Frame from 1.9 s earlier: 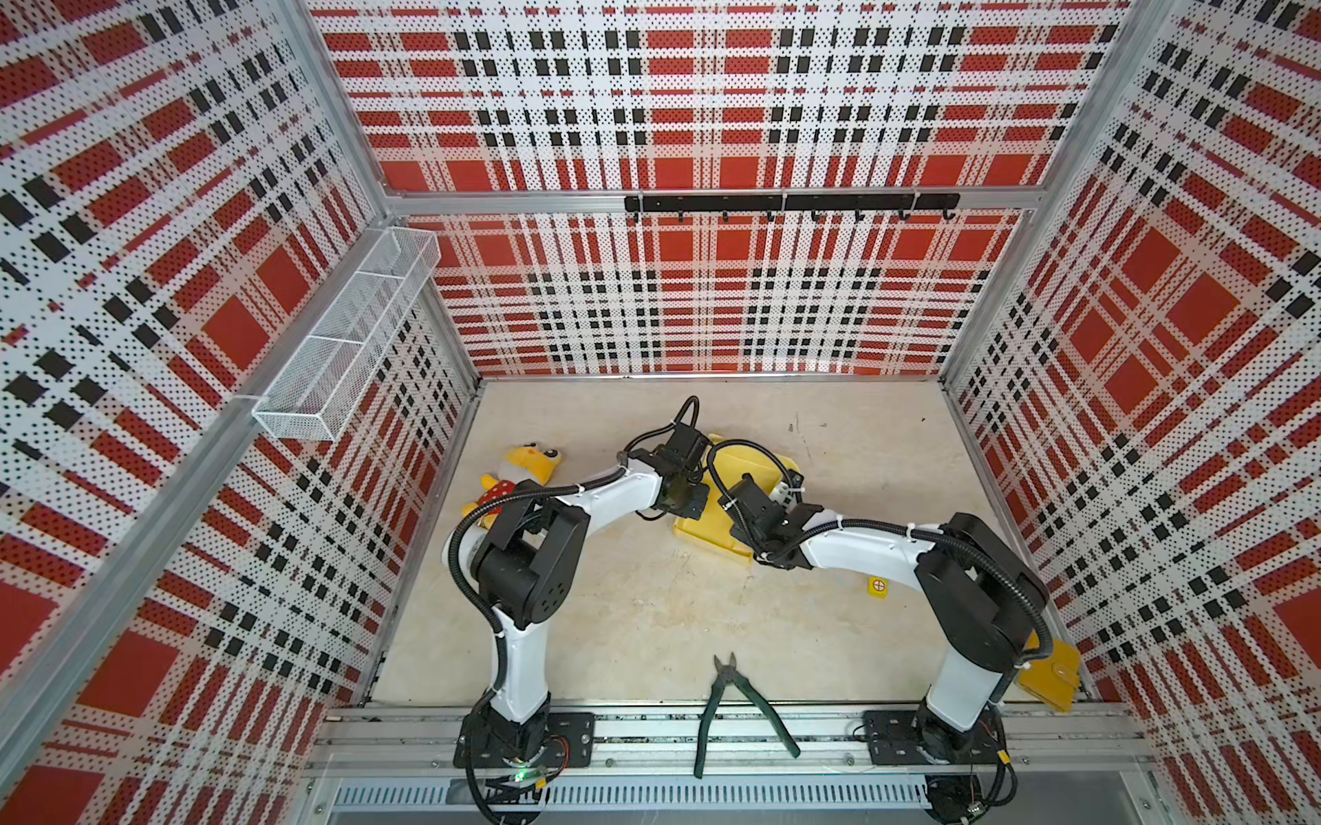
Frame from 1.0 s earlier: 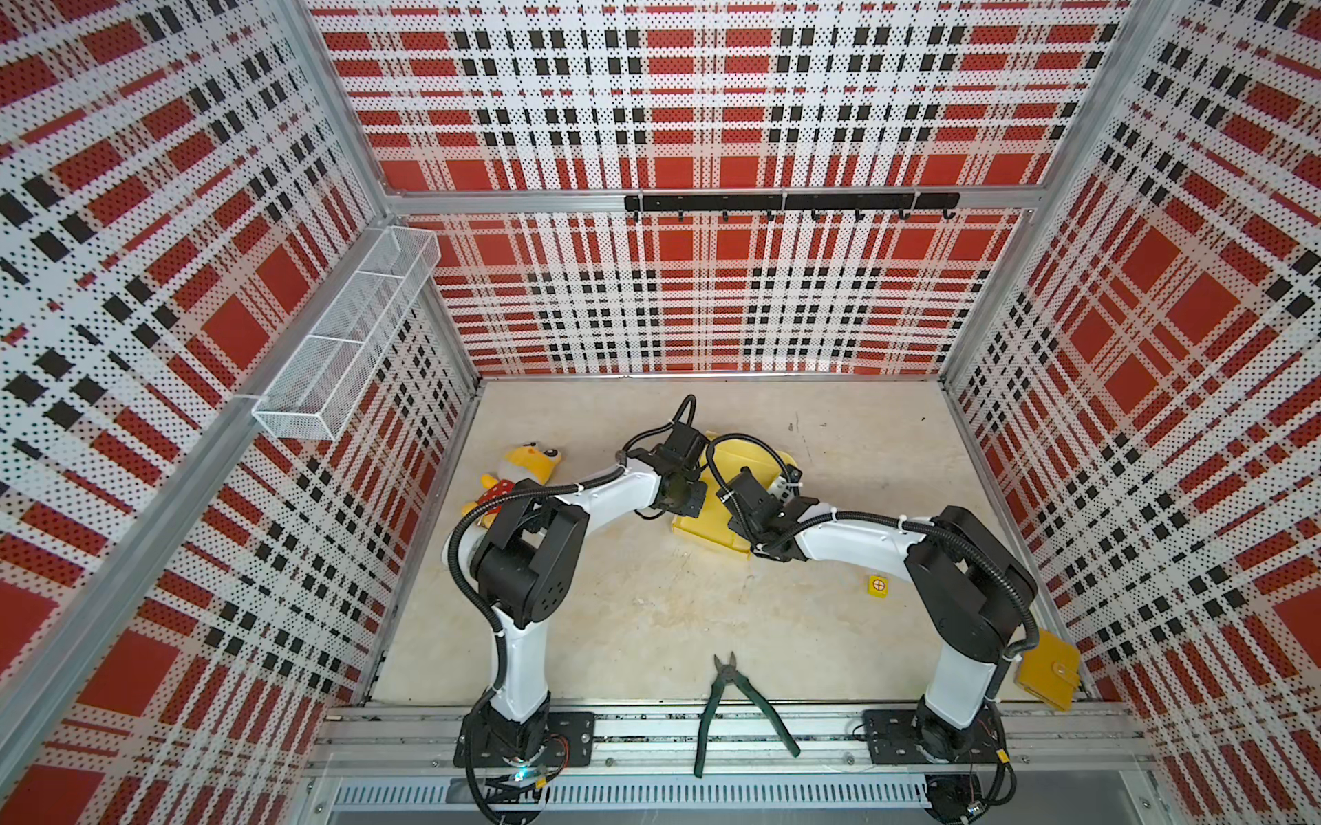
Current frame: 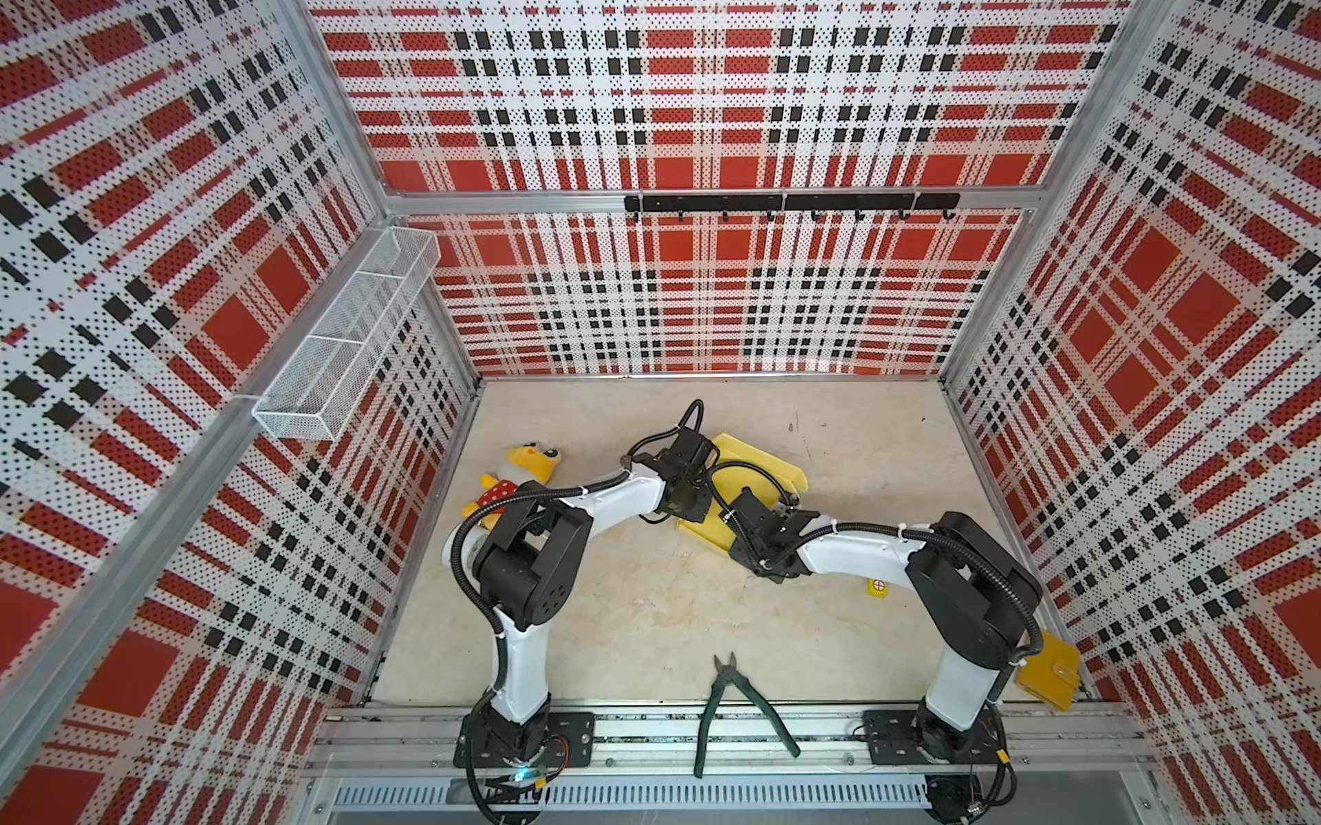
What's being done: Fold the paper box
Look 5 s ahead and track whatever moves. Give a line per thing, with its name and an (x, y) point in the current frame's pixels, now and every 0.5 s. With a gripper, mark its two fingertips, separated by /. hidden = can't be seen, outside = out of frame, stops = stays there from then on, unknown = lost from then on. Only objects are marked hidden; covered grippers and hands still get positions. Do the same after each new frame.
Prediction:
robot's left gripper: (690, 505)/(699, 508) (688, 505)/(692, 506) (682, 504)/(691, 508) (690, 508)/(691, 509) (694, 508)/(695, 509) (688, 510)/(702, 518) (686, 476)/(716, 500) (663, 473)/(691, 492) (671, 485)/(678, 487) stops
robot's right gripper: (749, 554)/(752, 556) (750, 553)/(752, 554) (749, 551)/(751, 552) (744, 545)/(757, 552) (760, 544)/(761, 545) (766, 541)/(767, 541) (777, 534)/(779, 534) (768, 535)/(770, 535) (762, 534)/(764, 534) (755, 534)/(767, 533) (755, 526)/(772, 526)

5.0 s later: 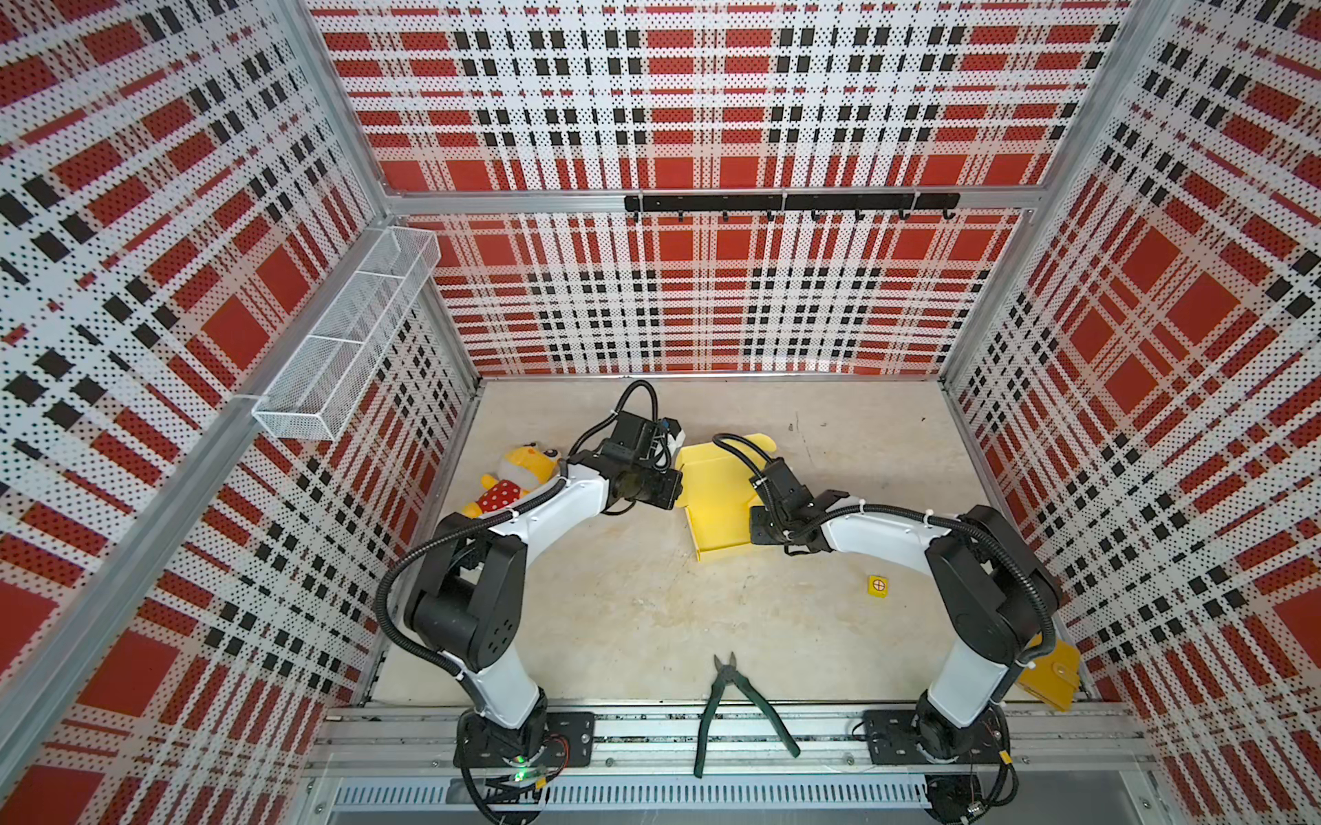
robot's left gripper: (678, 489)/(682, 491) (678, 492)/(682, 493) (679, 491)/(682, 492) (679, 490)/(682, 491) (681, 493)/(681, 493) (685, 494)/(685, 494) (685, 494)/(685, 494) (680, 491)/(688, 493) (651, 479)/(676, 489) (609, 468)/(647, 475) (607, 468)/(647, 475)
robot's right gripper: (755, 526)/(772, 526) (756, 509)/(776, 511) (763, 516)/(766, 516) (767, 515)/(768, 515) (760, 516)/(762, 515) (755, 513)/(756, 512) (756, 510)/(769, 507) (758, 502)/(786, 501) (812, 538)/(865, 546) (858, 577)/(902, 596) (862, 577)/(889, 590)

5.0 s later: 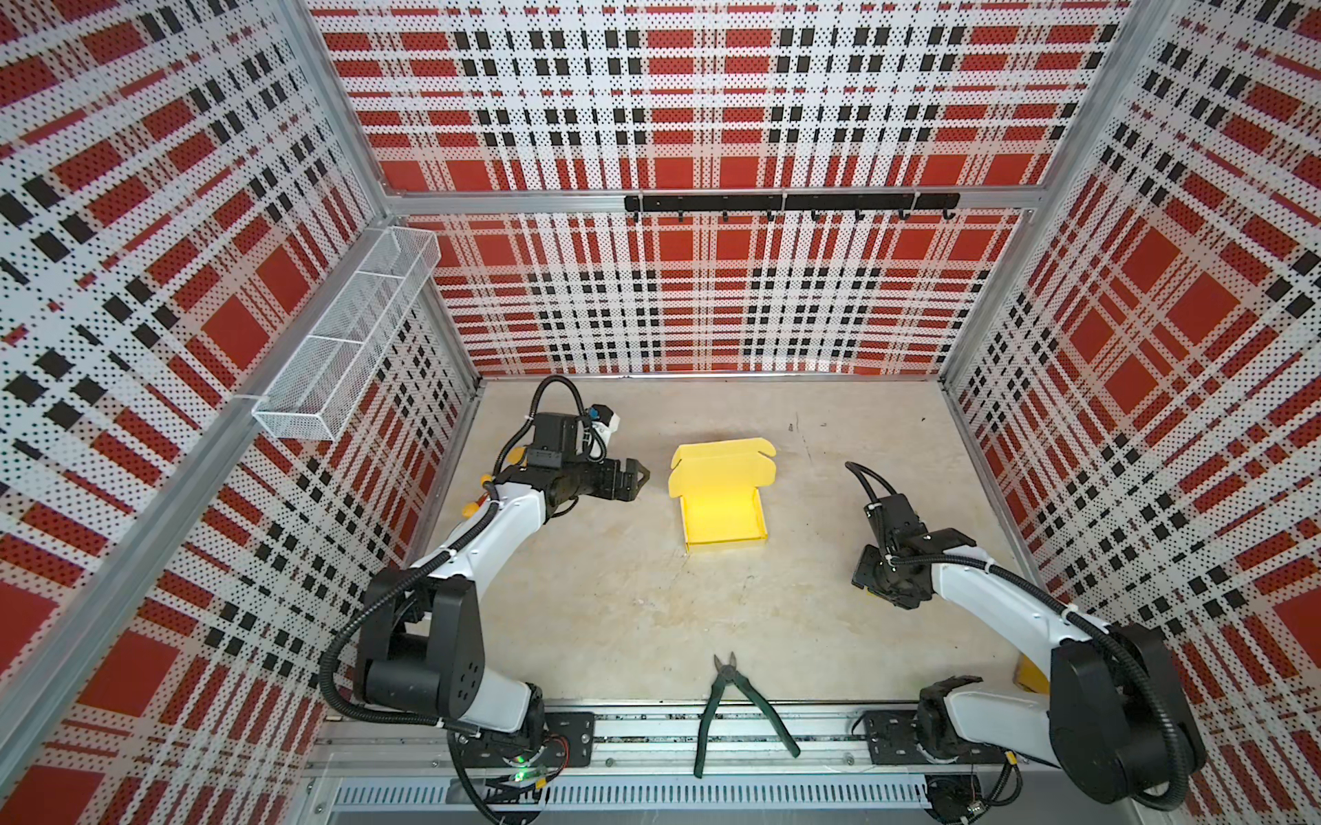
robot's left gripper: (607, 468)/(647, 475) (607, 468)/(646, 475) (608, 468)/(645, 474) (606, 467)/(642, 472) (608, 467)/(644, 473) (611, 466)/(646, 472) (613, 466)/(647, 472) (614, 467)/(647, 473) (619, 467)/(651, 474) (636, 453)/(667, 464) (657, 468)/(683, 477)
robot's right gripper: (862, 578)/(888, 590) (863, 584)/(877, 590) (835, 557)/(849, 561) (781, 514)/(795, 514) (743, 515)/(757, 513) (722, 503)/(736, 502) (718, 521)/(732, 520) (713, 522)/(733, 520) (718, 502)/(742, 500) (784, 463)/(809, 467) (779, 441)/(799, 445)

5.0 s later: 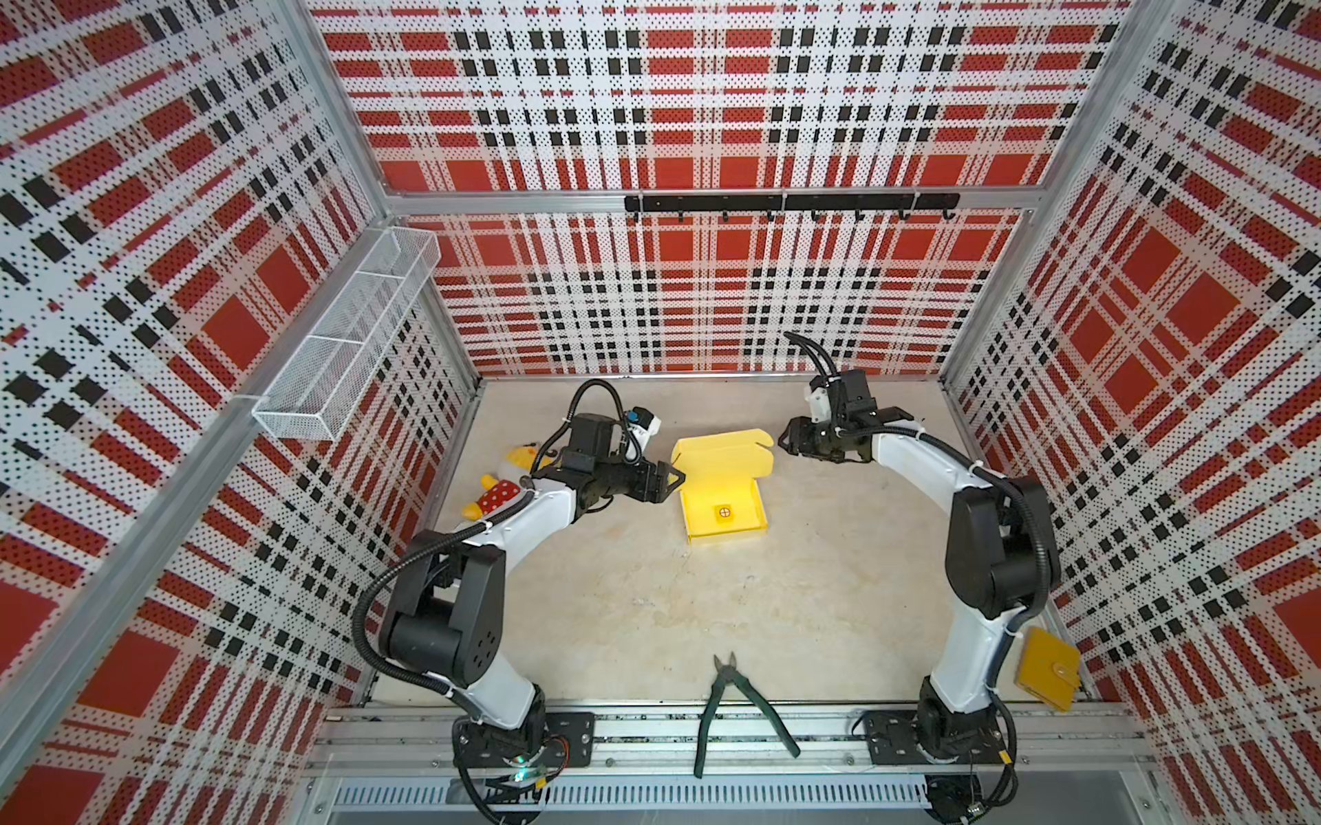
yellow paper box: (722, 485) (718, 489) (714, 493) (714, 495) (710, 497) (707, 500) (701, 506) (687, 513) (683, 516) (686, 518) (693, 524)
small yellow square tile: (722, 511) (716, 518) (708, 520) (708, 522) (703, 524) (697, 526) (688, 531) (680, 534) (677, 534) (680, 536) (691, 536)
robot's left gripper: (657, 468)/(683, 477) (661, 466)/(678, 470) (662, 465)/(682, 470) (669, 455)/(685, 459) (672, 458)/(677, 460) (675, 460)/(679, 461) (684, 464)/(688, 466) (686, 465)/(690, 467) (686, 467)/(690, 469) (686, 472)/(689, 474) (679, 491)/(682, 493)
robot's right gripper: (779, 441)/(799, 445) (767, 461)/(785, 464) (761, 471)/(780, 473) (769, 486)/(789, 488) (760, 496)/(779, 497) (758, 512)/(777, 512) (744, 534)/(762, 530) (724, 532)/(739, 518) (716, 549)/(730, 528) stops

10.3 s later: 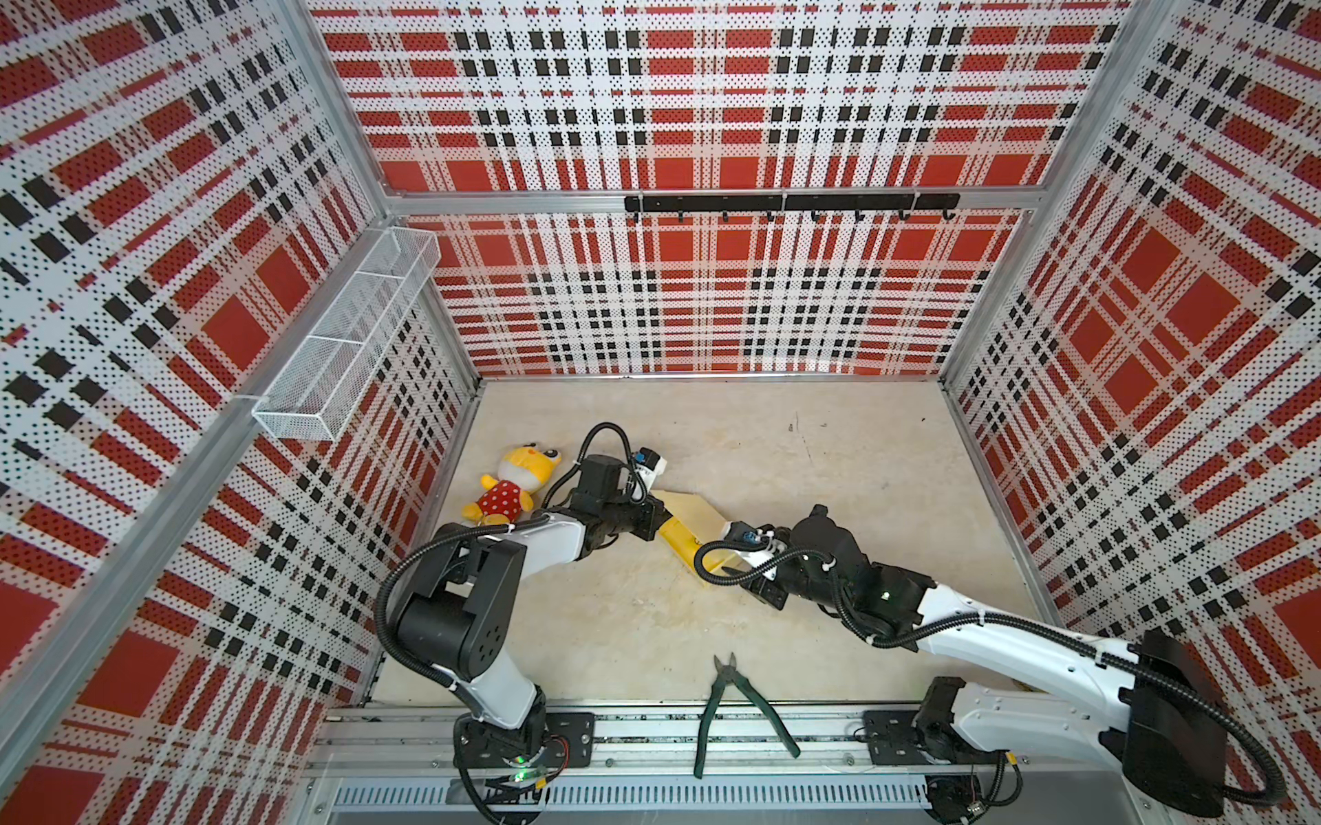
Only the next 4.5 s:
robot's left gripper: (674, 511)/(675, 511) (675, 512)/(676, 512) (675, 512)/(676, 513) (675, 513)/(676, 514) (669, 519)/(676, 522) (640, 502)/(654, 506) (649, 450)/(669, 455) (672, 490)/(690, 494) (680, 501)/(690, 505) (678, 503)/(688, 506)
robot's right gripper: (723, 569)/(736, 539) (678, 536)/(694, 513) (671, 526)/(684, 514) (681, 527)/(687, 522) (684, 527)/(688, 524) (686, 530)/(690, 527) (690, 547)/(695, 542) (691, 560)/(700, 552) (696, 558)/(706, 549) (722, 524)/(725, 523)

